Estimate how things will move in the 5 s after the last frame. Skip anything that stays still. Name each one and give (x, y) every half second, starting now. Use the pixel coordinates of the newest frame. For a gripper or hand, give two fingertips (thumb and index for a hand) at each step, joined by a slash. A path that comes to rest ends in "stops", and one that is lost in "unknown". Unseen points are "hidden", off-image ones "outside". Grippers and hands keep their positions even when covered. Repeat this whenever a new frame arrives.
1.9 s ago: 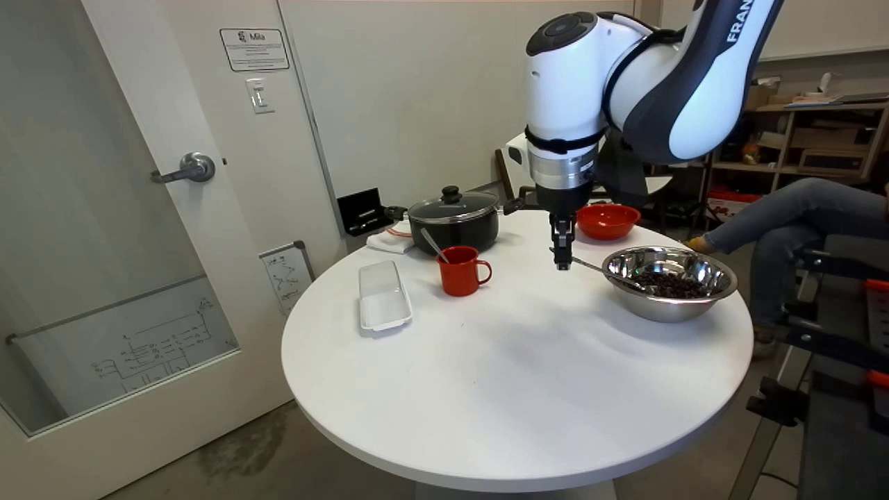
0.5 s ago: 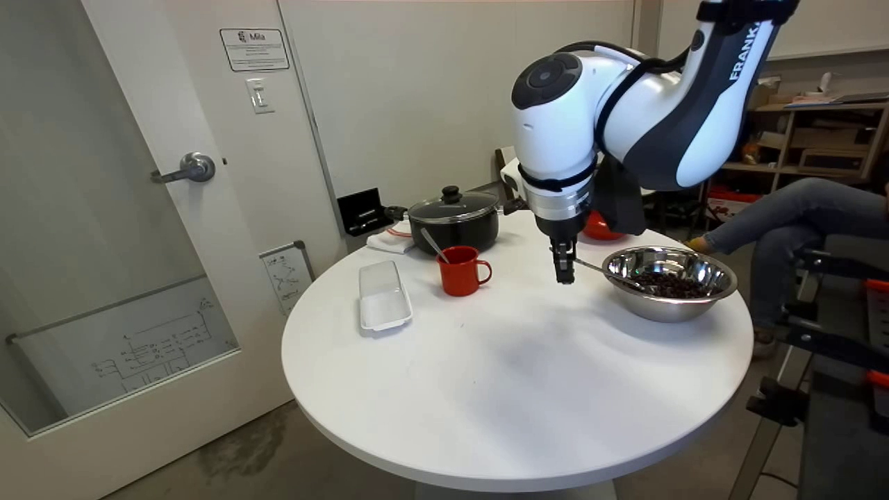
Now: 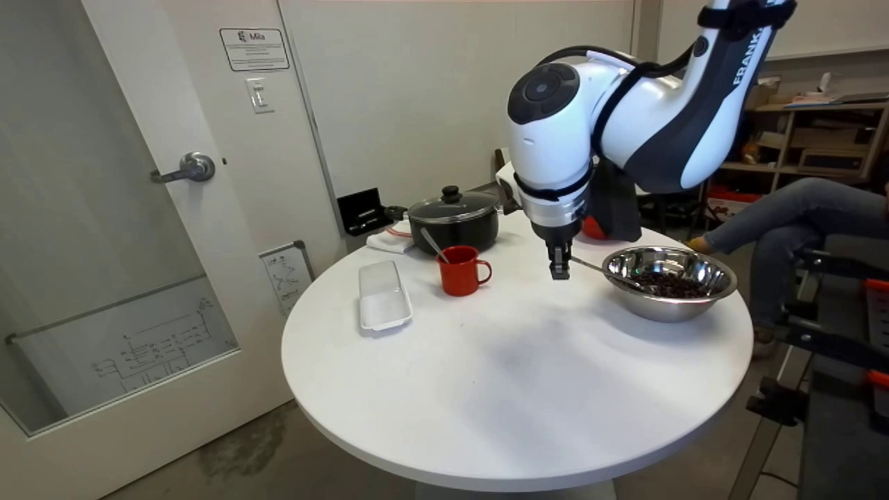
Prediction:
metal ladle: (628, 278) (628, 277) (632, 272) (624, 266) (617, 259) (611, 257) (604, 255) (596, 249) (602, 250) (608, 251) (607, 261)
steel bowl with dark beans: (670, 283) (670, 283) (670, 282) (668, 282) (667, 282) (657, 286) (645, 290) (632, 293) stops
gripper: (559, 247)/(560, 278) (560, 259)/(560, 268) (558, 264)/(558, 265) (554, 245)/(554, 246) (545, 224)/(545, 225) (552, 212)/(552, 213) (539, 201)/(539, 202) (553, 192)/(553, 192) (567, 203)/(567, 204) (563, 194)/(563, 195) (560, 213)/(561, 213)

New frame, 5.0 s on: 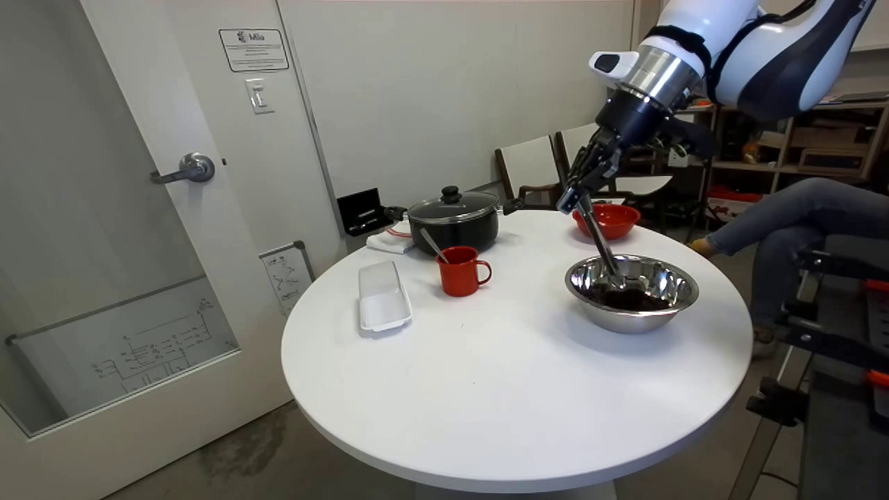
metal ladle: (607, 261) (624, 279) (605, 261) (594, 248) (599, 256) (605, 269) (609, 268) (613, 266) (612, 263) (601, 252) (590, 242)
gripper: (560, 213)/(561, 213) (559, 241)/(560, 242) (545, 207)/(546, 208) (538, 187)/(538, 188) (541, 210)/(541, 210) (541, 221)/(542, 221) (537, 202)/(537, 203) (548, 219)/(548, 220) (547, 231)/(547, 231) (535, 208)/(535, 209) (531, 182)/(530, 182)

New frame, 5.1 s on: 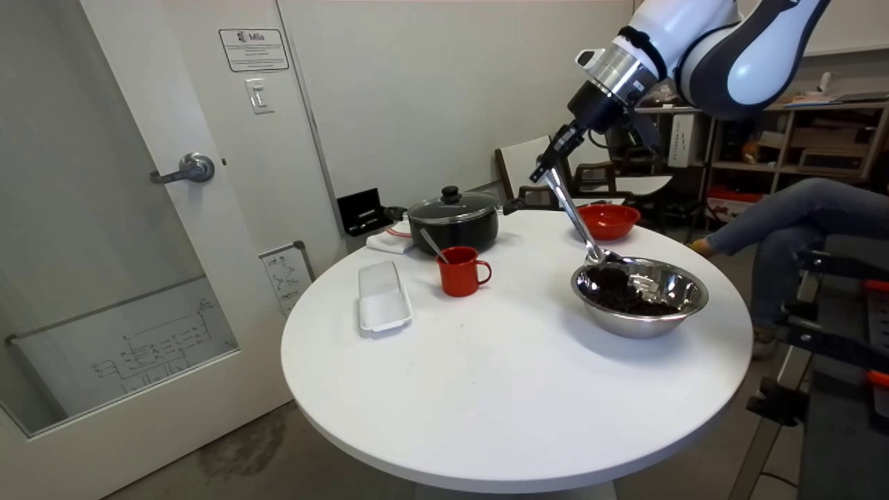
metal ladle: (589, 240) (592, 257) (593, 261) (593, 255) (593, 249) (593, 239) (591, 213) (594, 174) (606, 139) (620, 140) (619, 147)
gripper: (530, 183)/(530, 184) (528, 203)/(528, 204) (530, 208)/(530, 208) (532, 203)/(531, 203) (529, 203)/(528, 203) (525, 182)/(524, 182) (519, 155)/(519, 155) (523, 111)/(522, 112) (532, 75)/(531, 76) (543, 92)/(542, 93) (549, 120)/(549, 121)

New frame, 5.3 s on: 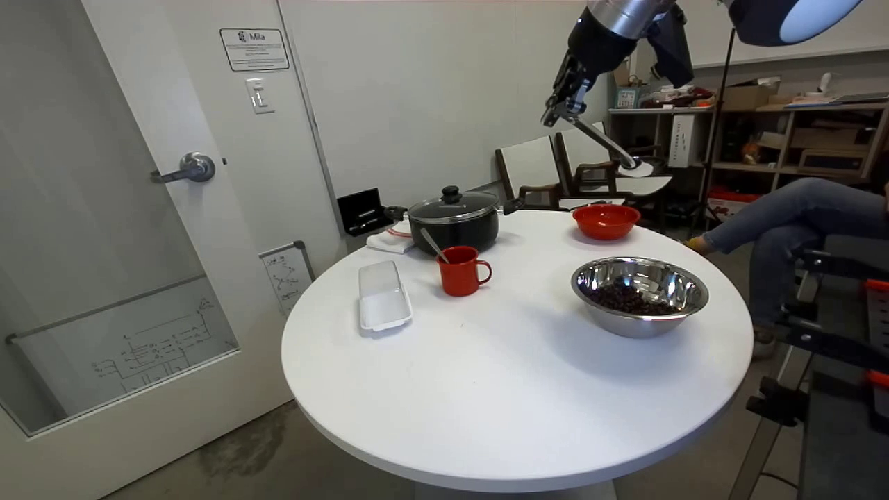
metal ladle: (614, 150) (588, 135) (575, 139) (587, 151) (597, 156) (598, 157) (598, 156) (596, 152) (590, 147) (586, 151) (585, 166)
gripper: (542, 125)/(542, 126) (514, 111)/(514, 112) (512, 125)/(512, 126) (530, 129)/(530, 130) (541, 137)/(541, 138) (541, 137)/(541, 138) (541, 136)/(541, 137) (541, 130)/(541, 131) (533, 116)/(534, 117) (531, 131)/(531, 132) (522, 143)/(522, 144)

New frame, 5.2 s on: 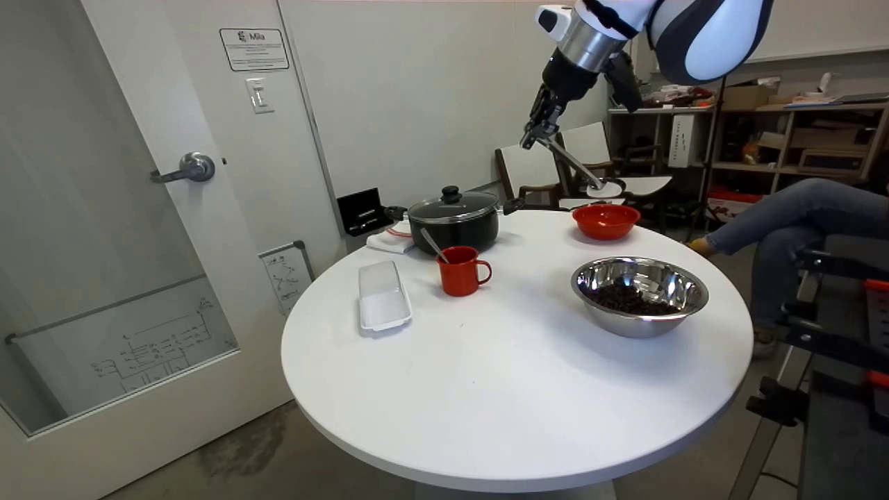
human hand: outside (885, 190)/(874, 208) (874, 198)/(852, 218) (866, 203)/(845, 222) stops

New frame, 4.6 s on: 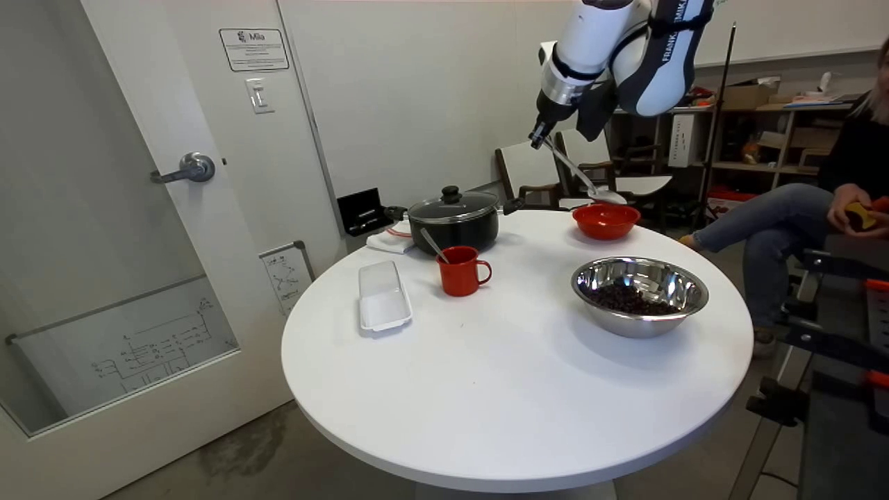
metal ladle: (585, 181) (583, 179) (586, 190) (593, 194) (590, 192) (586, 189) (586, 192) (588, 197) (589, 202) stops
yellow box with red button: (861, 217) (861, 217) (861, 217) (861, 217) (861, 217) (861, 217) (861, 217) (869, 217) (876, 216) (879, 210) (883, 204)
human hand: (870, 204)/(847, 224) (870, 204)/(847, 224) (870, 204)/(847, 224) (870, 204)/(847, 224) (870, 204)/(847, 224) (870, 204)/(847, 224) (870, 204)/(847, 224) (876, 204)/(855, 225) (882, 203)/(862, 225) (885, 197)/(868, 219) (888, 191)/(873, 212)
gripper: (534, 148)/(533, 149) (534, 147)/(533, 148) (538, 158)/(537, 159) (545, 161)/(544, 162) (546, 164)/(545, 165) (538, 157)/(538, 157) (537, 160)/(537, 161) (537, 169)/(536, 169) (538, 173)/(538, 174) (541, 178)/(541, 179) (544, 183)/(543, 184)

